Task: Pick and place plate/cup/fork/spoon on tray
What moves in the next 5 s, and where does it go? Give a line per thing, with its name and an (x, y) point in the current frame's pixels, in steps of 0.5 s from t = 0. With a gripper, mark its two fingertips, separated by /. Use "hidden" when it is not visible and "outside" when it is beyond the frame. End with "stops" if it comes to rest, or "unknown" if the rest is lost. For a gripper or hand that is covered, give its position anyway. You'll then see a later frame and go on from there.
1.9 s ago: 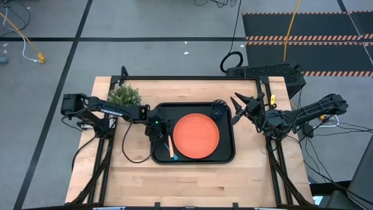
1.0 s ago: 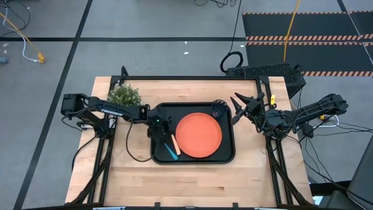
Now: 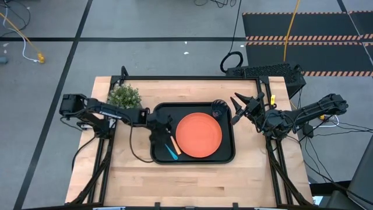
robot's left gripper: (175, 133)/(172, 135) (170, 128)/(169, 132) (164, 131)/(167, 133) (169, 135)/(172, 135) (157, 142)/(161, 141) (176, 137)/(179, 137) (173, 137)/(175, 136) (161, 142)/(164, 141) stops

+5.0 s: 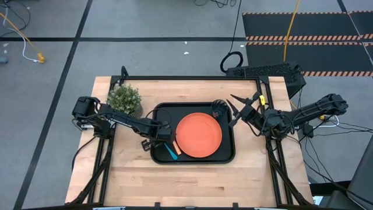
spoon with blue handle: (166, 146) (166, 146) (167, 145) (167, 145) (166, 145) (164, 143) (163, 142) (162, 140) stops
robot's left gripper: (162, 142)/(165, 141) (162, 142)/(165, 141) (163, 142)/(166, 141) (163, 141)/(165, 141) (164, 139)/(165, 139) (164, 138)/(164, 138) (163, 136)/(163, 136) (160, 135)/(160, 135) stops

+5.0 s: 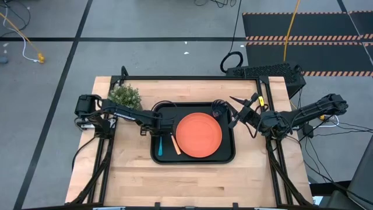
robot's left gripper: (160, 133)/(162, 133) (159, 134)/(162, 134) (161, 132)/(164, 132) (164, 126)/(167, 126) (166, 130)/(169, 131) stops

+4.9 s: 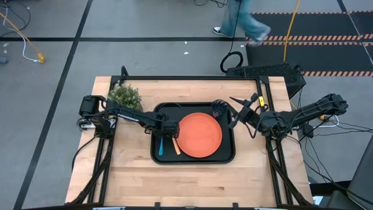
robot's left gripper: (164, 133)/(167, 133) (164, 132)/(167, 132) (163, 132)/(166, 132) (169, 132)/(172, 132) (171, 133)/(174, 133) (169, 132)/(172, 132) (171, 133)/(174, 133) (168, 134)/(171, 133) (172, 131)/(175, 131) (171, 124)/(174, 124) (173, 130)/(176, 129)

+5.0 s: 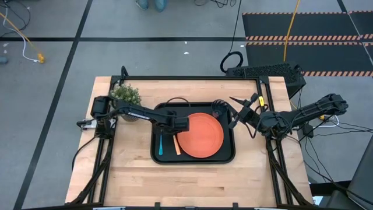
robot's left gripper: (173, 130)/(176, 129) (171, 132)/(174, 131) (171, 133)/(174, 133) (170, 134)/(173, 134) (169, 133)/(172, 133) (169, 136)/(172, 136) (169, 136)/(172, 135) (170, 137)/(173, 136) (171, 136)/(171, 136) stops

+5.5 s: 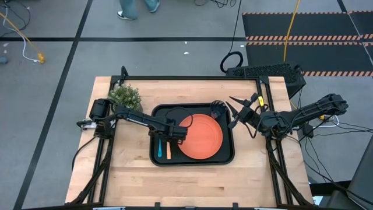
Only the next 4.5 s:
robot's left gripper: (168, 137)/(168, 137) (168, 137)/(168, 137) (168, 137)/(168, 138) (171, 135)/(171, 136) (169, 133)/(170, 133) (173, 118)/(174, 118) (180, 120)/(181, 121) (202, 134)/(202, 134) (209, 132)/(209, 133) (189, 114)/(189, 114)
robot's right gripper: (227, 101)/(230, 97) (227, 101)/(230, 97) (227, 101)/(230, 97) (227, 101)/(230, 97) (227, 102)/(230, 98) (231, 103)/(234, 99) (229, 118)/(232, 113) (221, 115)/(223, 111) (223, 105)/(225, 101) (224, 106)/(226, 102)

